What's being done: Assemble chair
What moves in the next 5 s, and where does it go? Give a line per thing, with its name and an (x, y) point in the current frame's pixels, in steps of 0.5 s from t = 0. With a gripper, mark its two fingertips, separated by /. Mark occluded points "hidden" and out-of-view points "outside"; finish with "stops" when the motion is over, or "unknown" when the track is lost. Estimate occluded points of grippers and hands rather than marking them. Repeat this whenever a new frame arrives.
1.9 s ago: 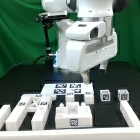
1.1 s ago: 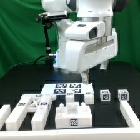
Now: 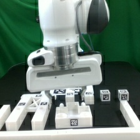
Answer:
white chair seat: (74, 116) (75, 116) (81, 115) (85, 116) (91, 118) (108, 121) (112, 122) stops
gripper: (55, 103)/(77, 100) (53, 117)/(76, 115) (62, 117)/(70, 116) (65, 117)/(66, 117) (72, 118)/(73, 118) (90, 124)/(91, 124) (91, 125)/(93, 125) (82, 126)/(103, 125) (80, 126)/(104, 124) (73, 110)/(97, 108) (78, 101)/(101, 99)

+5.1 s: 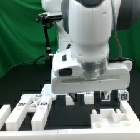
white chair leg: (89, 96) (89, 96) (89, 96) (89, 96) (90, 96) (91, 96) (92, 90) (95, 85) (105, 77) (111, 86) (117, 96)
gripper: (78, 101)/(101, 99) (79, 93)/(100, 91) (80, 93)/(100, 92) (82, 98)/(102, 96) (82, 98)/(101, 97) (87, 98)/(95, 97) (88, 92)/(96, 91) (90, 85)/(100, 84) (100, 74)/(111, 72) (107, 83)/(117, 81) (110, 86)/(121, 85)

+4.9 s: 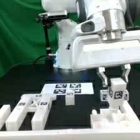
white chair leg: (116, 94) (122, 102) (127, 107) (128, 111) (126, 112) (125, 112) (125, 112) (125, 112) (125, 112) (125, 112) (126, 113)
gripper: (111, 86)/(122, 84) (116, 93)/(126, 91) (119, 97)/(130, 95) (122, 101)/(132, 99) (120, 103)/(130, 101) (114, 104)/(135, 101) (113, 104)/(137, 101) (116, 102)/outside (114, 106)/(139, 101) (118, 107)/(139, 103) (121, 106)/(134, 106)

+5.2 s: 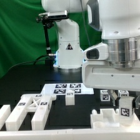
gripper: (120, 106)/(133, 107) (121, 104)/(130, 108) (114, 107)/outside (110, 110)/(135, 105) (115, 111)/(129, 107) (118, 109)/(131, 108) (123, 108)/(133, 110) (118, 108)/(135, 111) (114, 109)/outside (114, 111)/(135, 107) (119, 110)/(131, 108)

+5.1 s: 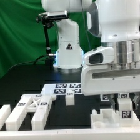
white chair leg: (126, 114) (125, 114) (126, 114) (126, 114) (129, 113) (127, 114) stops
gripper: (119, 109)/(131, 109) (124, 107)/(132, 110) (119, 106)/(137, 110) (115, 110)/outside (122, 109)/outside (122, 108)/(135, 107) (120, 107)/(130, 109) (119, 107)/(129, 110) (113, 107)/(139, 108) (113, 109)/(137, 105) (120, 107)/(131, 107)

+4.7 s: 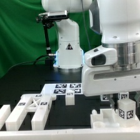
white chair seat: (112, 122) (112, 122) (111, 121) (111, 120) (106, 116) (106, 119) stops
white chair leg: (126, 114) (127, 114) (125, 114) (124, 114) (121, 113) (119, 114) stops
gripper: (116, 108)/(134, 106) (121, 107)/(133, 108) (124, 106)/(132, 110) (129, 106)/(132, 111) (131, 107)/(130, 112) (132, 102)/(132, 111) (130, 88)/(132, 96) (130, 88)/(132, 96) (127, 85)/(133, 92) (118, 81)/(134, 85) (94, 88)/(115, 89)

